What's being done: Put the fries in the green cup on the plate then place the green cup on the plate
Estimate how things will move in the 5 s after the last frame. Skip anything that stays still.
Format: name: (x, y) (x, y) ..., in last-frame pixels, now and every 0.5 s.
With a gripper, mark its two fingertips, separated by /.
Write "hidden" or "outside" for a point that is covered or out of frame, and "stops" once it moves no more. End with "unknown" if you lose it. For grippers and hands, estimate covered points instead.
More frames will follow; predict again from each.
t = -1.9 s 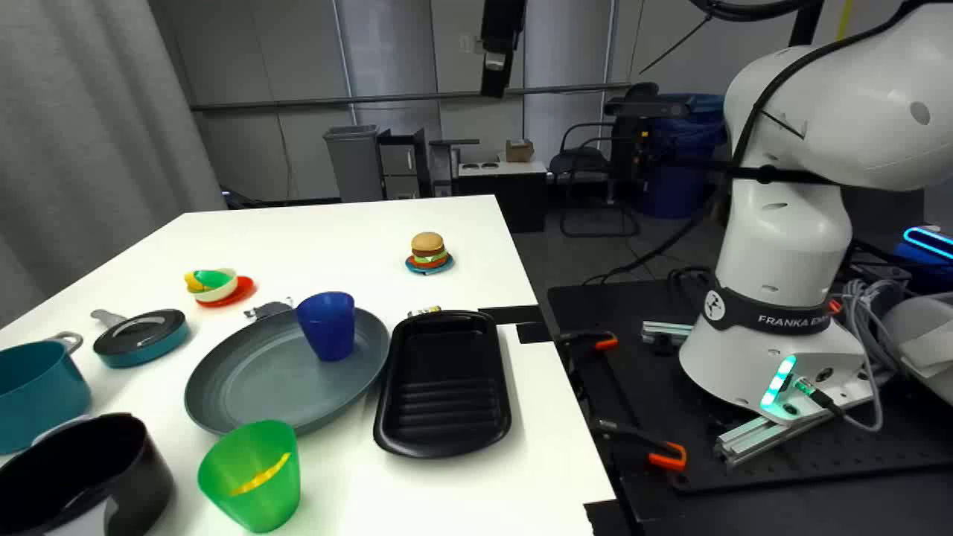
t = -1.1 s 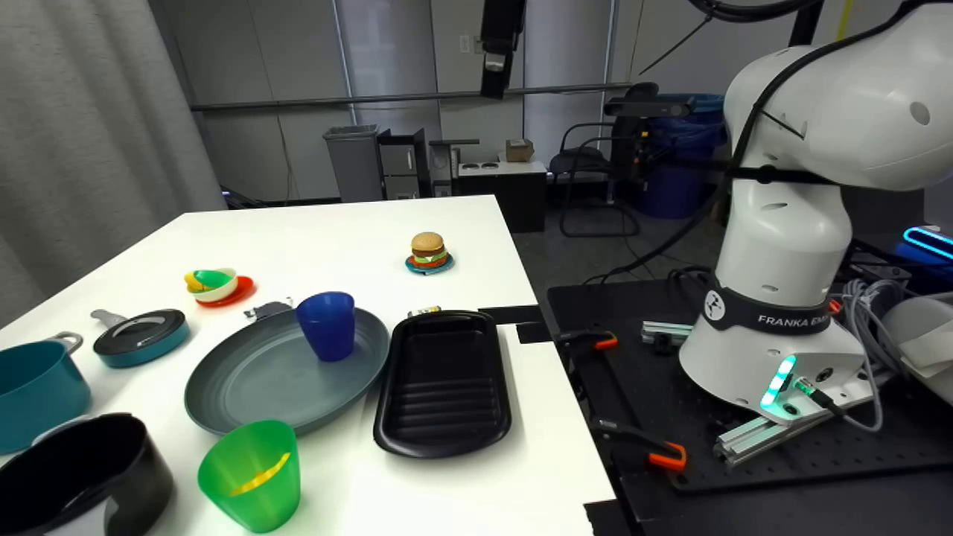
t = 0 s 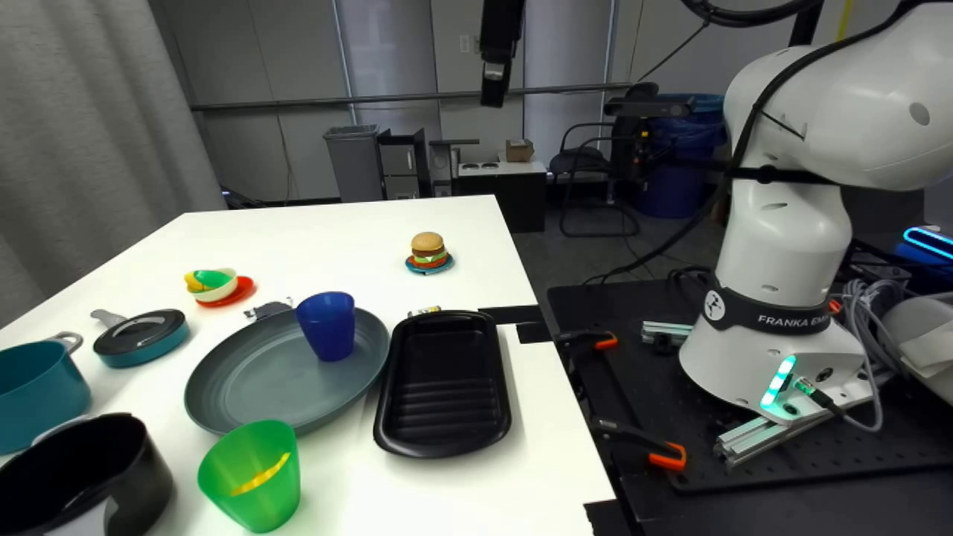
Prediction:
gripper: (498, 94)/(492, 105) (495, 128)/(495, 147) (498, 190)/(515, 221) (475, 257)/(497, 302) (444, 321)/(473, 376) (383, 380)/(407, 452) (310, 381)/(331, 452) (289, 399)/(308, 474) (285, 433)/(307, 512) (273, 470)/outside (271, 498)/outside

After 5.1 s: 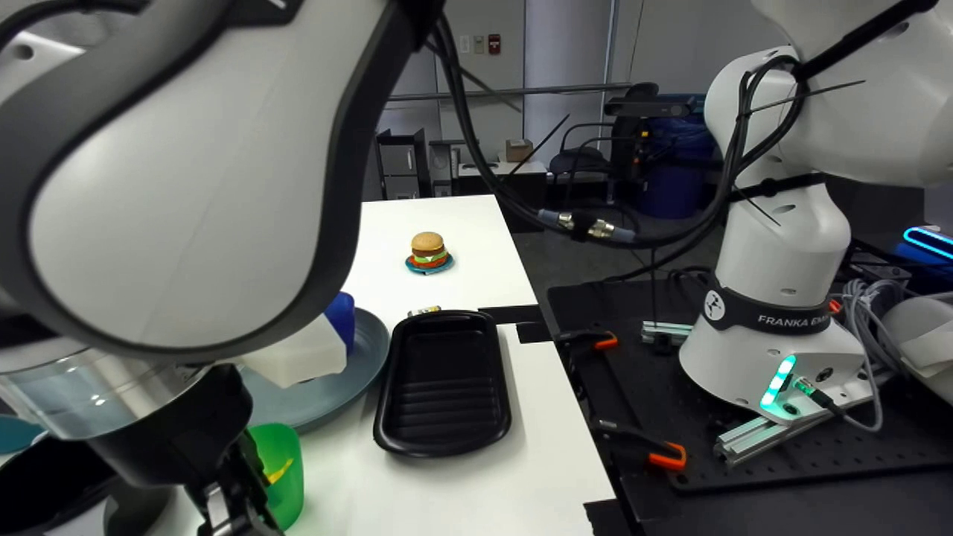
green plastic cup: (255, 479) (250, 488) (241, 463) (205, 435) (163, 407) (152, 374) (162, 339) (162, 318) (161, 298) (164, 277) (171, 256)
gripper: (270, 506)/outside (257, 521)/(259, 527) (252, 484)/(252, 488) (212, 452)/(212, 455) (161, 423)/(161, 426) (152, 392)/(152, 395) (170, 347)/(170, 350) (168, 334)/(168, 336) (159, 311)/(158, 313) (157, 296)/(156, 299) (174, 275)/(172, 278)

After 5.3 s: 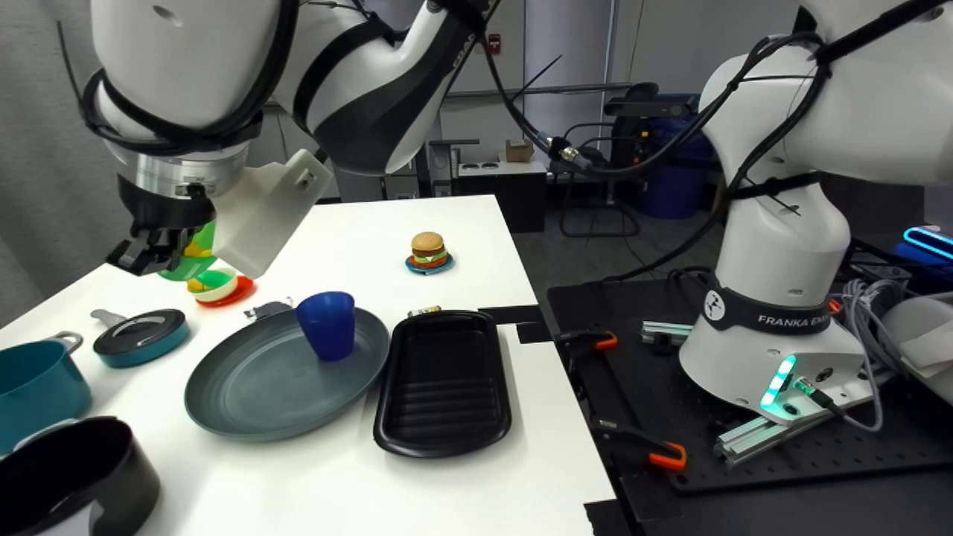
green plastic cup: (176, 241) (172, 198) (170, 178) (175, 171) (158, 144) (141, 117) (127, 92) (92, 57) (110, 58) (184, 95) hidden
yellow toy fry: (194, 250) (174, 219) hidden hidden hidden (130, 118) (124, 95) (276, 310) (274, 415) (254, 414) (245, 416)
yellow toy fry: hidden hidden hidden hidden hidden hidden (127, 88) (118, 67) (287, 360) (282, 400) (280, 414)
yellow toy fry: hidden hidden hidden hidden hidden hidden (116, 100) (88, 68) (104, 67) (167, 93) hidden
gripper: (169, 261)/(167, 264) (142, 220)/(139, 223) (149, 205)/(147, 208) (155, 195)/(152, 198) (139, 166)/(136, 169) (125, 146)/(122, 148) (114, 122)/(111, 125) (83, 90)/(80, 93) (94, 88)/(91, 91) (163, 118)/(159, 120) (203, 142)/(200, 143)

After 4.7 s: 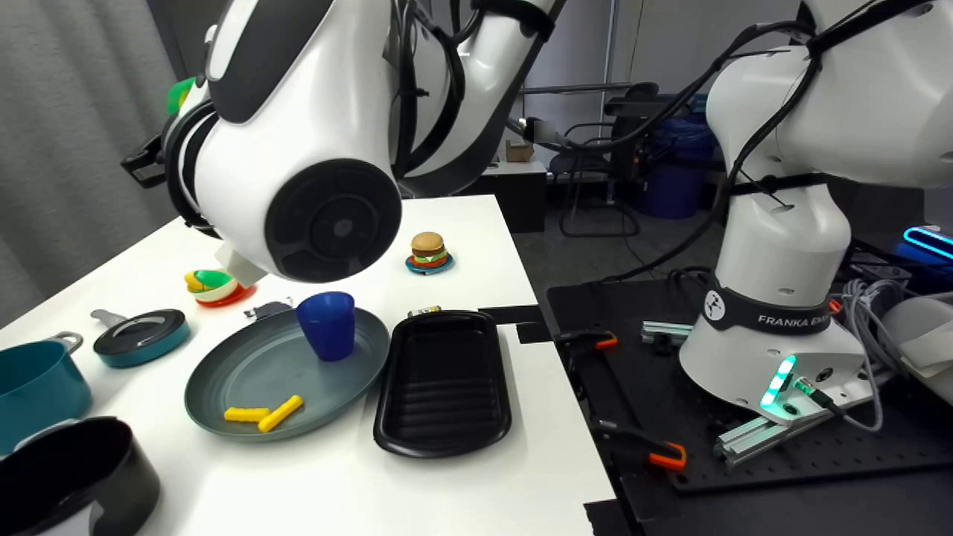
green plastic cup: (209, 107) hidden hidden hidden hidden (21, 158) (55, 182) hidden hidden (244, 89) (272, 109)
yellow toy fry: (188, 101) hidden hidden (313, 365) (315, 365) hidden hidden hidden (316, 365) stops
yellow toy fry: hidden hidden hidden (351, 377) (363, 418) hidden hidden hidden (377, 436) stops
gripper: (184, 128)/(180, 129) (201, 142)/(198, 143) (200, 132)/(196, 132) (139, 117)/(134, 116) (29, 119)/(21, 119) outside (18, 215)/(11, 217) (79, 260)/(73, 263) (125, 270)/(120, 272) (172, 117)/(168, 118) (242, 108)/(239, 109)

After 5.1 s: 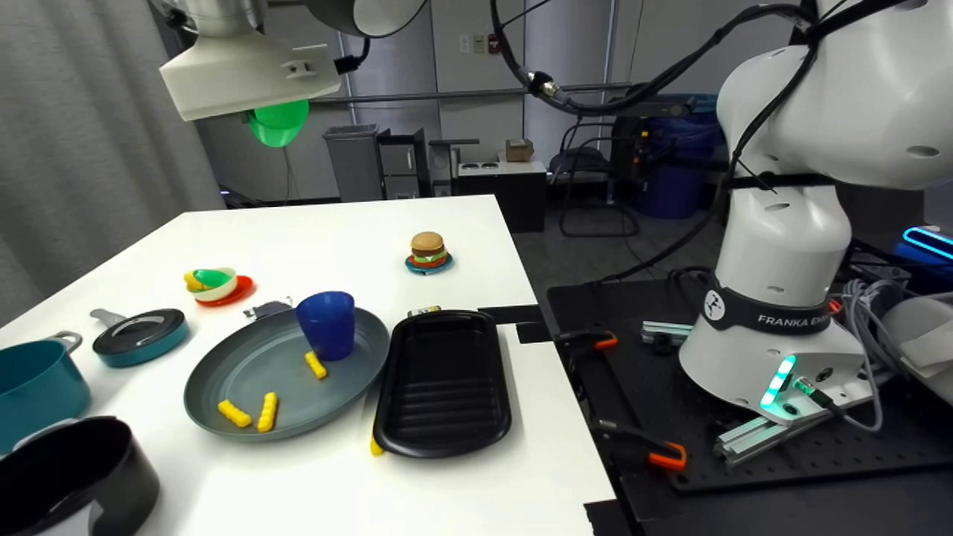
green plastic cup: (277, 113) (295, 177) (271, 246) (286, 289) (301, 332) (329, 352) (332, 359) stops
gripper: (248, 116)/(245, 116) (266, 179)/(263, 179) (240, 245)/(236, 246) (243, 304)/(239, 306) (272, 342)/(268, 344) (304, 364)/(301, 365) (322, 366)/(309, 375) (340, 349)/(289, 384) (326, 323)/(256, 368) (305, 268)/(239, 316) (314, 202)/(252, 246)

